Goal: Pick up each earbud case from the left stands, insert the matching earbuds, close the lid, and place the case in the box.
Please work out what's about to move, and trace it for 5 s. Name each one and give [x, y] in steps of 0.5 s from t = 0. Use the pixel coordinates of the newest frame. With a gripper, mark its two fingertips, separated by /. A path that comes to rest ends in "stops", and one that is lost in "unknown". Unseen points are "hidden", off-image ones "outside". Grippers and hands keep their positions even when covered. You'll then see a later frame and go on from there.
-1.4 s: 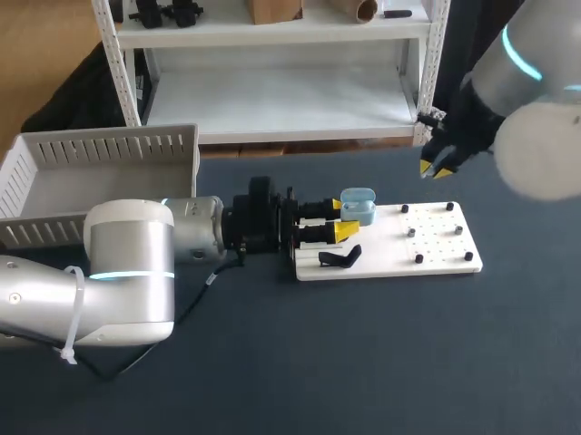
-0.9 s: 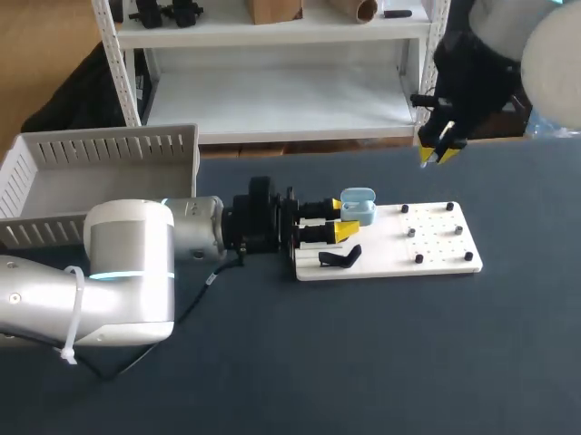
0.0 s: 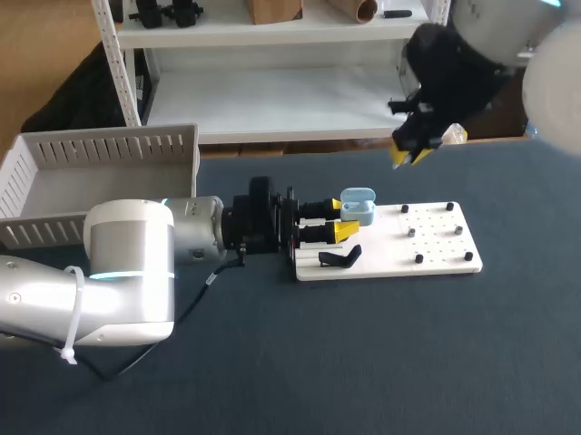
light blue earbud: [404, 160] [388, 173] [372, 185] [356, 198] [355, 198] [354, 198] [354, 199] [354, 201] [353, 204] stops
robot's right gripper: [402, 158]/[411, 158] [369, 185]/[378, 183] [355, 190]/[364, 188] [349, 198]/[359, 195] [348, 198]/[357, 195] [347, 198]/[356, 195] [348, 197]/[357, 195] [348, 199]/[358, 196] [348, 203]/[357, 200] [334, 191]/[371, 181] [360, 159]/[415, 159]

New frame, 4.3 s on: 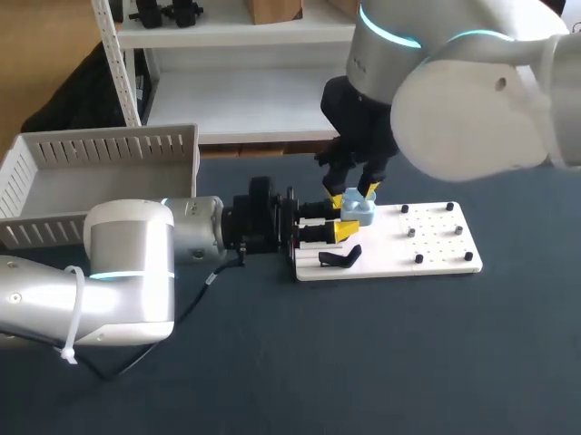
light blue earbud case: [358, 208] [358, 208] [358, 208] [358, 208] [358, 208] [358, 208] [358, 208] [358, 210] [358, 212] [356, 209] [268, 168]
robot's left gripper: [357, 211]/[358, 222] [357, 212]/[358, 223] [357, 212]/[358, 223] [357, 212]/[358, 223] [357, 212]/[358, 223] [357, 212]/[358, 223] [357, 212]/[358, 223] [357, 212]/[358, 223] [357, 212]/[358, 223] [355, 210]/[356, 221] [266, 167]/[267, 179]
robot's right gripper: [339, 202]/[362, 195] [355, 158]/[409, 155] [363, 171]/[417, 169] [372, 187]/[426, 184] [371, 190]/[425, 187] [376, 174]/[429, 174] [367, 190]/[420, 188] [370, 192]/[423, 190] [372, 194]/[424, 191] [384, 159]/[434, 160] [402, 160]/[451, 163]

